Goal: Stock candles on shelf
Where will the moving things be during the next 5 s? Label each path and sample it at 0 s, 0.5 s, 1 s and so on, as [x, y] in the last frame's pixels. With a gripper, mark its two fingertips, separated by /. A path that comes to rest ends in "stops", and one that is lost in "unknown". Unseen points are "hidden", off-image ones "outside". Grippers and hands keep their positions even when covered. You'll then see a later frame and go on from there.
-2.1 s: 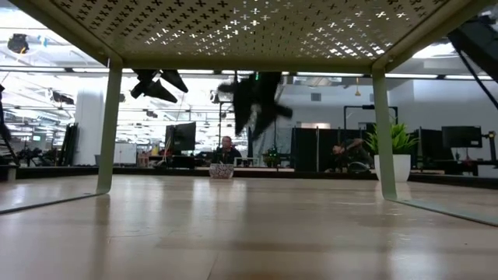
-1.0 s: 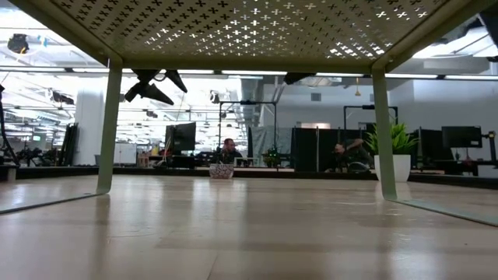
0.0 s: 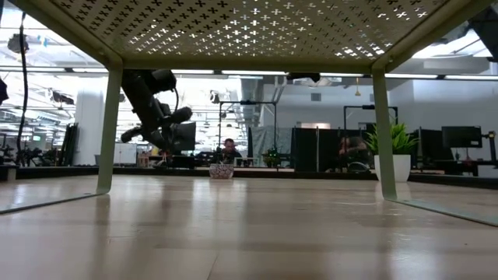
green perforated metal shelf: [247, 97] [247, 97] [247, 97] [247, 97] [247, 97] [247, 97] [247, 97] [247, 97] [245, 97] [232, 96] [212, 95]
left gripper: [169, 154]/[181, 154] [169, 160]/[173, 159] [177, 149]/[180, 146] [174, 131]/[176, 129] [177, 124]/[179, 122] stops
right gripper: [276, 62]/[287, 79] [272, 60]/[283, 75] [241, 76]/[246, 89] [284, 75]/[290, 84] [302, 98]/[304, 102] [299, 111]/[301, 114] [310, 132]/[315, 136] [304, 153]/[317, 159] [291, 156]/[301, 161] [277, 154]/[283, 158] [264, 153]/[268, 156]

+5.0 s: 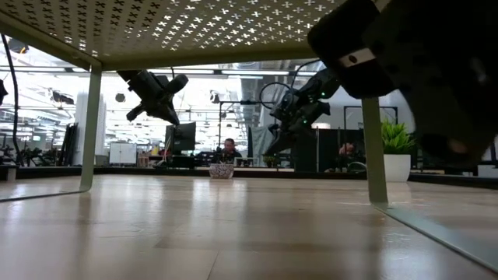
green perforated metal shelf: [212, 95] [216, 95] [216, 95] [216, 95] [216, 95] [216, 95] [214, 95] [209, 95] [204, 95] [196, 95] [180, 94]
left gripper: [177, 126]/[180, 124] [167, 128]/[169, 125] [160, 139]/[162, 137] [161, 110]/[164, 108] [162, 99]/[164, 97] [162, 93]/[164, 91] [162, 88]/[164, 86] stops
right gripper: [264, 153]/[268, 156] [277, 155]/[281, 158] [290, 159]/[295, 162] [314, 117]/[318, 119] [337, 112]/[341, 114] [360, 116]/[365, 119] [376, 120]/[381, 124] [361, 125]/[366, 129] [345, 129]/[351, 134] [331, 134]/[337, 139] [319, 140]/[325, 144]

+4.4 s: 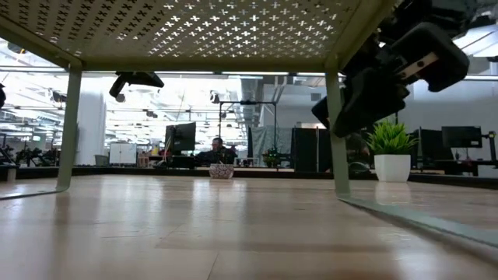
green perforated metal shelf: [199, 95] [183, 94] [167, 94] [160, 93] stops
left gripper: [162, 88]/[164, 86] [162, 88]/[164, 86] [162, 88]/[164, 86] [159, 89]/[162, 86] [156, 90]/[159, 86] [155, 91]/[159, 87] [157, 100]/[160, 96] [162, 119]/[165, 116] [162, 110]/[165, 108] [161, 122]/[164, 120] [159, 150]/[161, 147]
right gripper: [333, 133]/[339, 138] [321, 139]/[327, 143] [310, 144]/[315, 148] [311, 134]/[316, 137] [309, 116]/[312, 119] [277, 106]/[280, 109] [282, 96]/[284, 99] [283, 111]/[285, 114] [277, 113]/[280, 116] [284, 88]/[287, 91] [289, 50]/[292, 54]

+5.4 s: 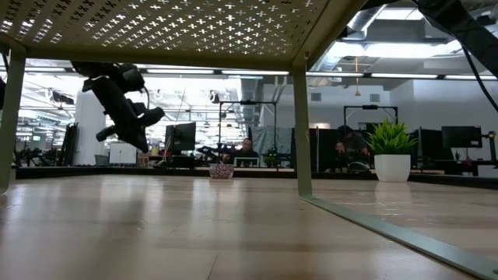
green perforated metal shelf: [160, 93] [160, 93] [160, 93] [160, 93] [160, 93] [160, 93] [159, 93] [150, 93] stops
left gripper: [146, 153]/[149, 151] [146, 142]/[149, 140] [143, 101]/[146, 99] [147, 97]/[149, 95] [150, 94]/[152, 91] [151, 90]/[153, 88] [152, 87]/[154, 85] [153, 86]/[154, 83] stops
right gripper: [288, 47]/[291, 50] [297, 61]/[301, 64] [350, 104]/[357, 107] [418, 100]/[428, 103] [460, 98]/[472, 102] [463, 101]/[475, 105] [466, 104]/[477, 108] [407, 138]/[419, 142] [403, 142]/[414, 148] [482, 121]/[484, 125] [496, 101]/[496, 105]

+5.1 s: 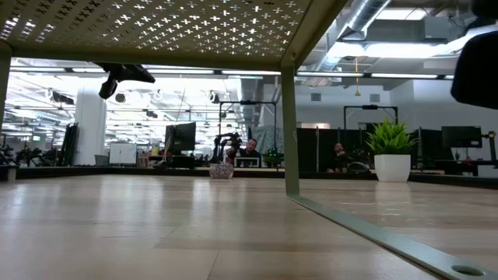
green perforated metal shelf: [148, 93] [148, 93] [148, 93] [144, 93] [120, 96] [100, 99] [87, 101] stops
right gripper: [496, 97]/[496, 101] [496, 86]/[496, 92] outside [496, 105]/[496, 117] [376, 105]/[381, 119] [294, 100]/[301, 114] [269, 94]/[275, 103] [279, 93]/[284, 98] [255, 113]/[266, 119] [232, 136]/[253, 141] [232, 152]/[255, 154]

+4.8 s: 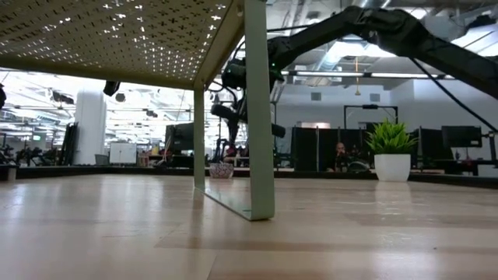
right gripper: [230, 153]/[256, 154] [235, 151]/[254, 153] [233, 154]/[254, 156] [231, 157]/[254, 158] [231, 158]/[254, 159] [231, 158]/[254, 159] [231, 158]/[254, 159] [233, 157]/[254, 159] [235, 157]/[254, 158] [239, 155]/[255, 156] [245, 152]/[258, 154]

